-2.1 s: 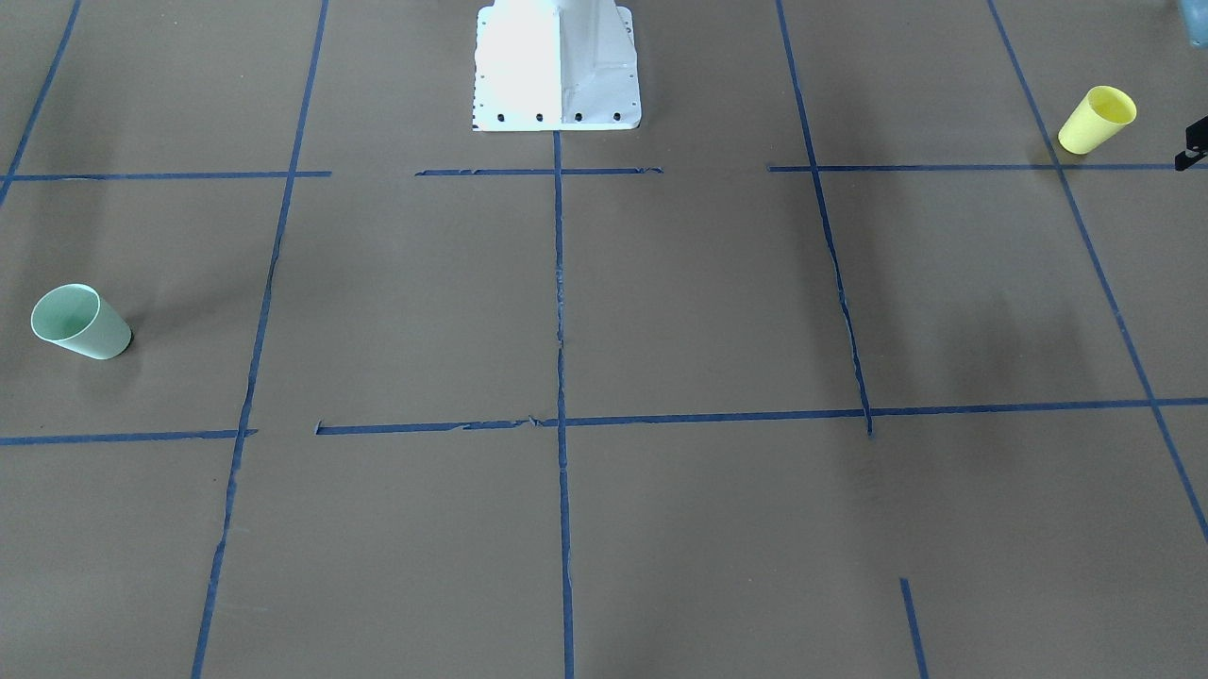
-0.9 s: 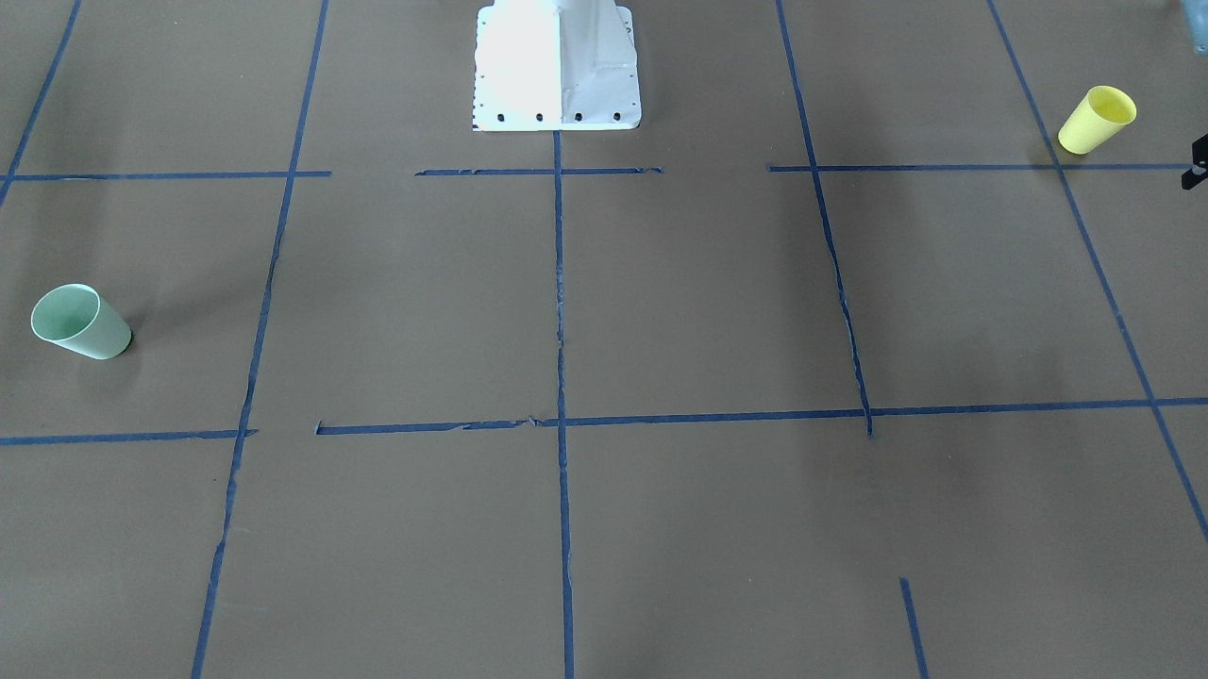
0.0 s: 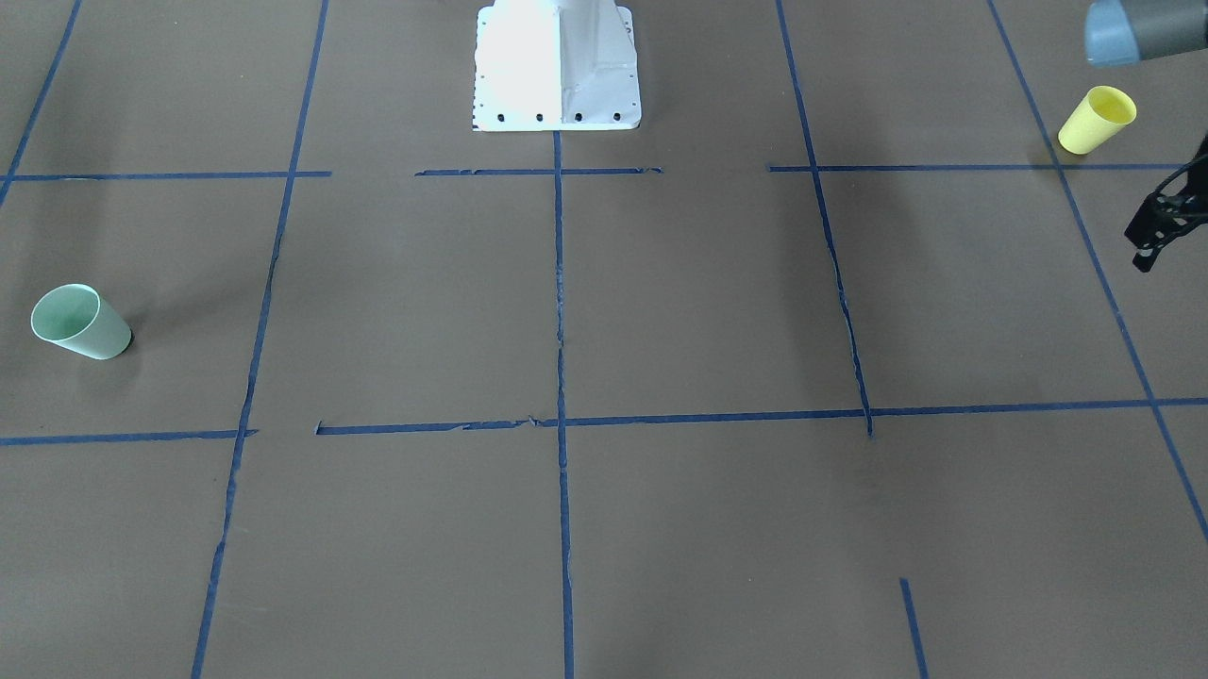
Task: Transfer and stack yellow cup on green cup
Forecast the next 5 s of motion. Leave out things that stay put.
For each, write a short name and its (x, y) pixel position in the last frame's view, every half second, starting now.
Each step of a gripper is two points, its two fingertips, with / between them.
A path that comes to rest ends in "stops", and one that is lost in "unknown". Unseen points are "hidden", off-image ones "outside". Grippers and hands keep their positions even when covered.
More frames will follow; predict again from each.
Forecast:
yellow cup: (1097, 119) (1097, 119) (1097, 119) (1097, 119) (1097, 119) (1097, 119) (1097, 119) (1097, 119) (1097, 119) (1104, 114) (1122, 101)
robot's left gripper: outside/(1139, 272) (1159, 248)/(1109, 282) (1167, 220)/(1144, 265) (1136, 179)/(1133, 227) (1065, 131)/(1074, 178) (1051, 101)/(1062, 146) (1073, 94)/(1084, 138) (1085, 97)/(1096, 142) (1094, 107)/(1104, 151) (1097, 114)/(1105, 152) (1117, 101)/(1124, 134)

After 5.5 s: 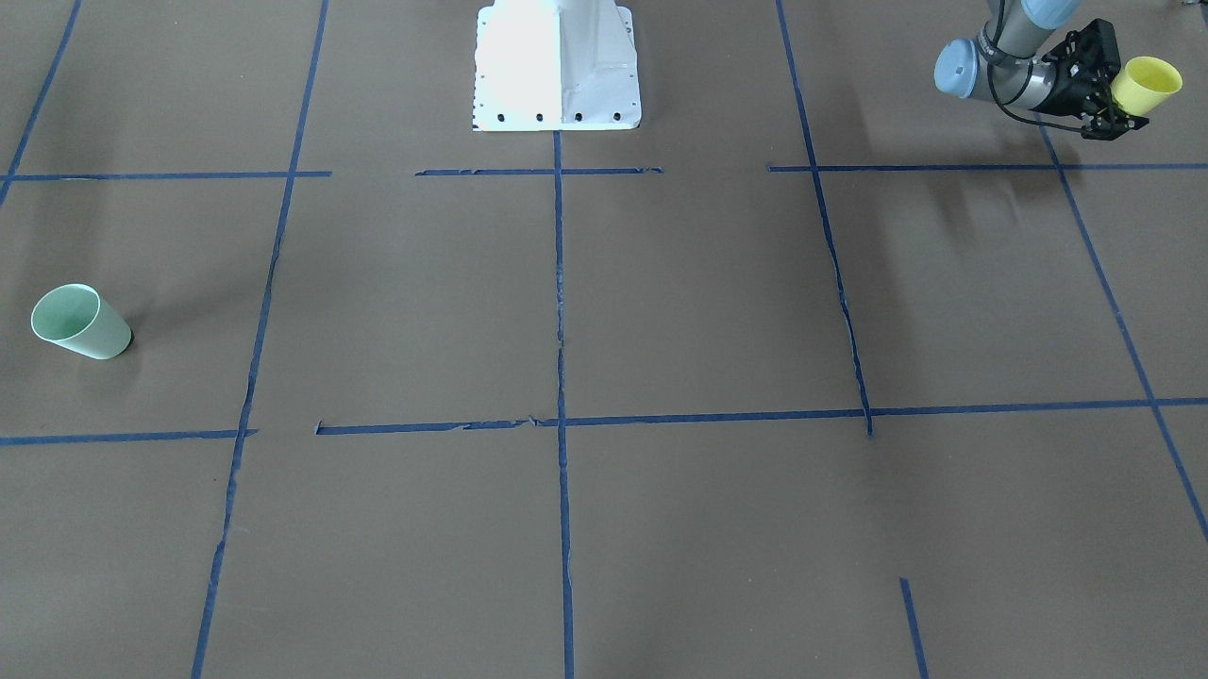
yellow cup: (1140, 89) hidden hidden hidden hidden hidden hidden hidden (661, 279) (571, 262) (564, 259)
robot's left gripper: (1156, 98)/(1163, 133) outside outside outside outside outside (1040, 383)/(948, 356) (734, 352)/(673, 314) (620, 341)/(570, 303) (572, 320)/(525, 282) (560, 311)/(515, 274)
robot's right gripper: outside outside outside outside outside outside outside outside (86, 267)/(12, 279) (265, 243)/(181, 248) (447, 259)/(347, 253)

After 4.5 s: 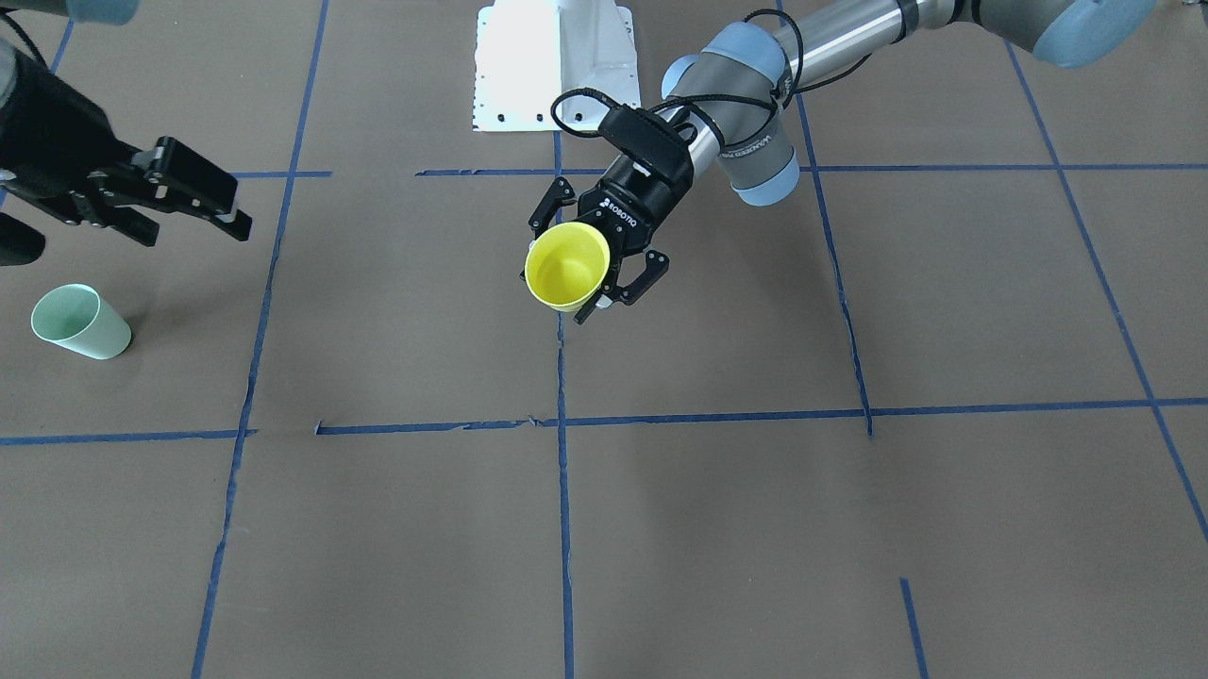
yellow cup: (572, 262) (565, 259) (557, 257) (557, 255) (557, 254) (557, 253) (557, 253) (557, 251) (558, 247) (515, 249) (412, 258)
robot's left gripper: (573, 321)/(526, 283) (561, 312)/(515, 274) (557, 309)/(511, 271) (554, 307)/(509, 269) (554, 307)/(509, 268) (554, 307)/(509, 268) (554, 306)/(509, 268) (566, 307)/(506, 256) (572, 309)/(509, 256) (581, 314)/(519, 262) (608, 333)/(544, 286)
robot's right gripper: (253, 245)/(169, 251) (432, 256)/(333, 251) (574, 266)/(476, 260) (564, 269)/(476, 265) (546, 266)/(466, 262) (534, 265)/(480, 263) (523, 261)/(507, 261) (528, 251)/(525, 251) (531, 246)/(528, 246) (506, 232)/(501, 232) (416, 259)/(411, 258)

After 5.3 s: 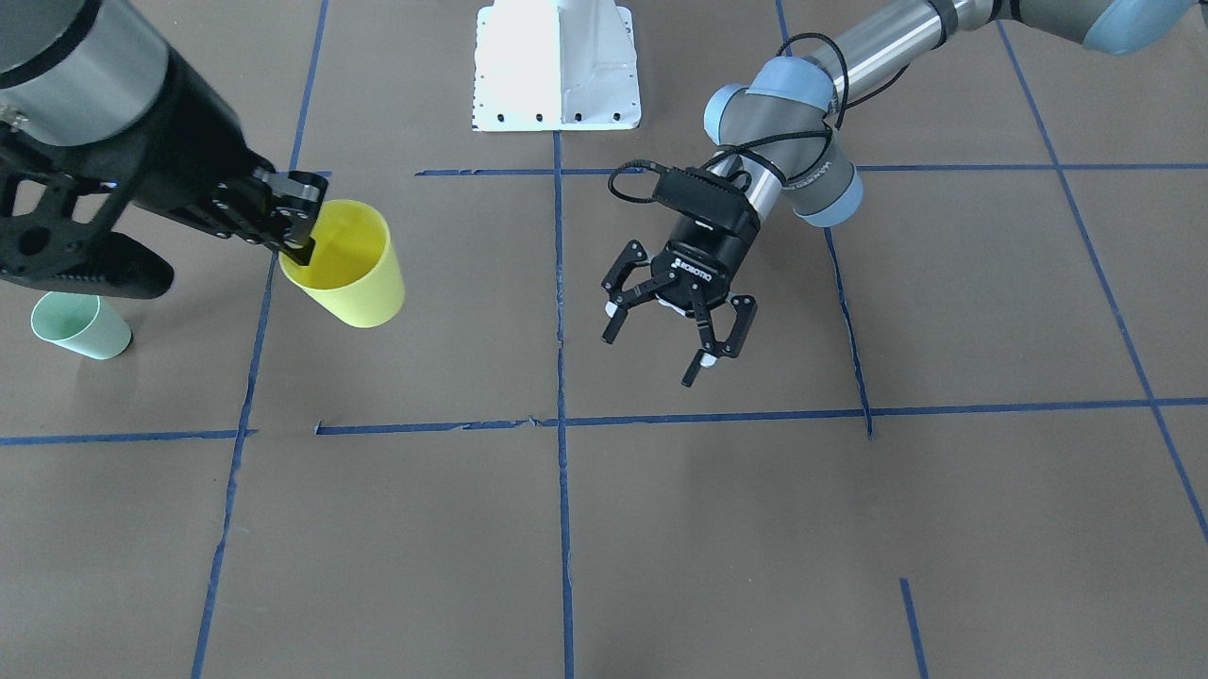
yellow cup: (345, 264) (193, 237) (41, 209) (23, 240) (14, 275) (37, 287) (63, 310) stops
robot's left gripper: (678, 382)/(606, 342) (752, 422)/(674, 388) (793, 407)/(715, 380) (804, 366)/(727, 353) (801, 358)/(725, 346) (798, 356)/(723, 344) (797, 355)/(722, 343) (830, 351)/(757, 334) (1027, 352)/(947, 327) outside/(1149, 259) outside
robot's right gripper: (320, 266)/(315, 266) (134, 241)/(130, 241) (11, 223)/(7, 224) outside outside (18, 301)/(15, 302) (46, 293)/(14, 305) outside outside outside outside

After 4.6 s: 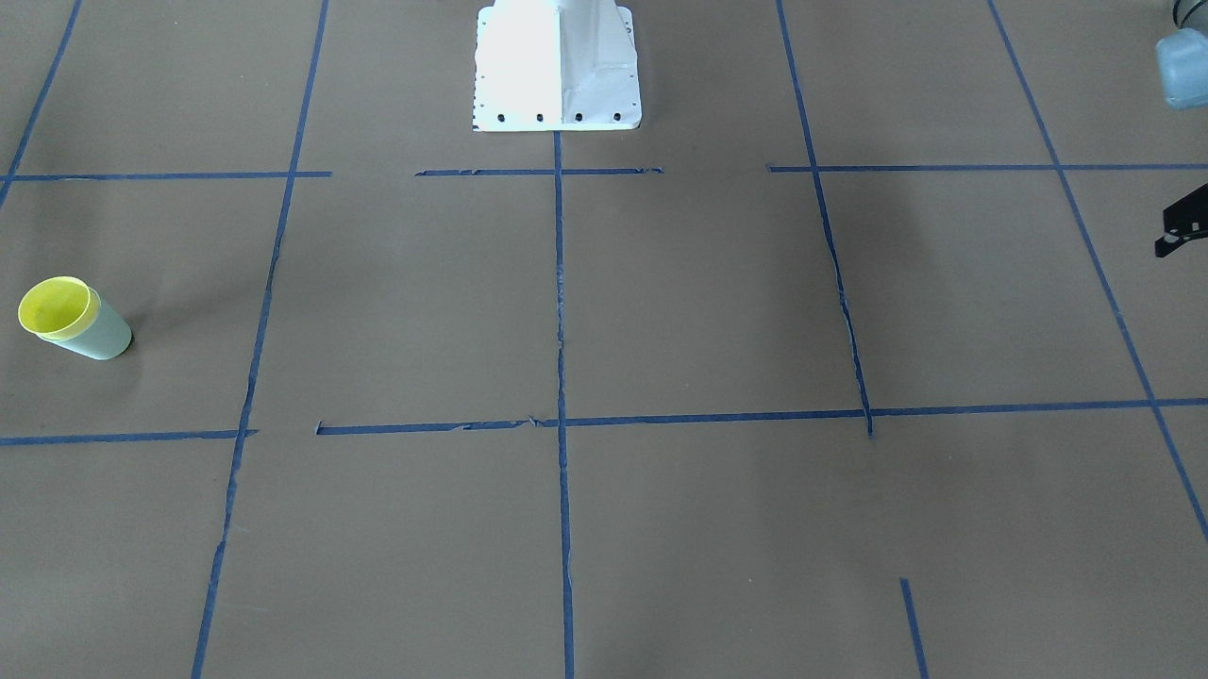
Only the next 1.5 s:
robot's left gripper: outside/(1178, 240) outside outside outside

